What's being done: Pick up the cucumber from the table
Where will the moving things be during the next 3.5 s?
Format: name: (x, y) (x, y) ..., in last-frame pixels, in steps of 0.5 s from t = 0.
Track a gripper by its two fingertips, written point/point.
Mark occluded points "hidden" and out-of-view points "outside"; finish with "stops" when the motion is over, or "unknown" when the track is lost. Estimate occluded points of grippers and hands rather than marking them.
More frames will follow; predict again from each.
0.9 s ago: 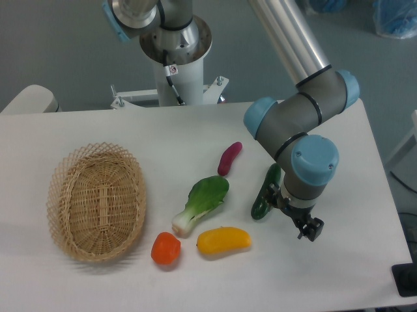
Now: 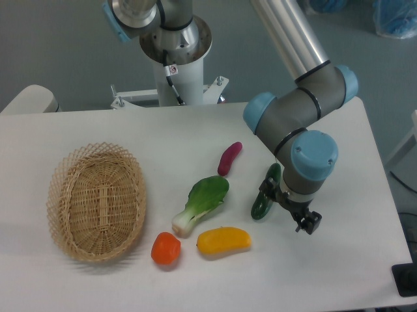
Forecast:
dark green cucumber: (266, 192) (266, 192) (266, 192) (267, 193) (270, 195) (282, 199) (292, 205) (294, 213)
gripper: (297, 229)/(270, 204) (292, 213)/(266, 190) (286, 210)/(260, 189) (282, 211)/(255, 190) (275, 208)/(266, 202) (288, 210)/(280, 204) (298, 215)/(290, 208) (303, 228)/(294, 221)

